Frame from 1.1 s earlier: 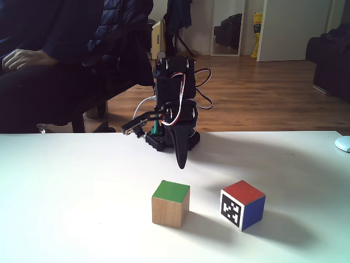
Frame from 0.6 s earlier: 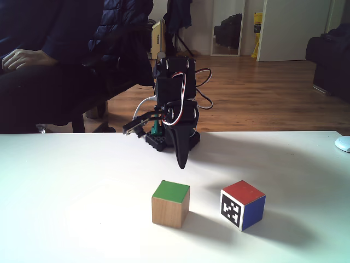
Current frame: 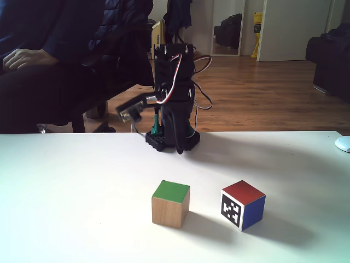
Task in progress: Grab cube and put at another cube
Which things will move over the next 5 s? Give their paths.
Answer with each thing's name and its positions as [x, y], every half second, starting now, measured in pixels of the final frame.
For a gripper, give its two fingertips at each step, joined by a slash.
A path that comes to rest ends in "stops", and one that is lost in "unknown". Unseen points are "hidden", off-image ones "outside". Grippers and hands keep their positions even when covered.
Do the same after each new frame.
wooden cube with green top: [171, 203] [171, 203] [171, 203] [171, 203] [170, 204] [170, 206] [169, 208] [193, 182] [222, 157] [240, 161] [244, 170]
gripper: [180, 155]/[180, 151] [180, 149]/[177, 144] [182, 160]/[175, 167] [182, 178]/[171, 194] [174, 198]/[157, 223] [175, 208]/[160, 230] [178, 210]/[167, 227] [189, 187]/[181, 202] [225, 156]/[226, 169] [241, 162]/[244, 177] [242, 171]/[245, 187]

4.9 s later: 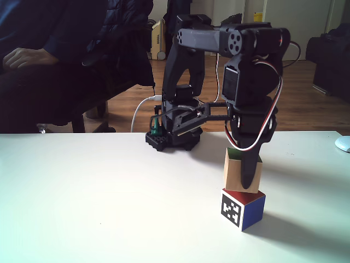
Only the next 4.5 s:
wooden cube with green top: [243, 169] [247, 173] [248, 176] [249, 178] stops
gripper: [243, 169]/[245, 185] [246, 172]/[249, 189] [248, 177]/[250, 197] [248, 177]/[250, 203] [257, 142]/[265, 159] [216, 108]/[221, 106] [188, 117]/[190, 110] [179, 145]/[179, 145] [174, 167]/[174, 167] [175, 167]/[175, 167]

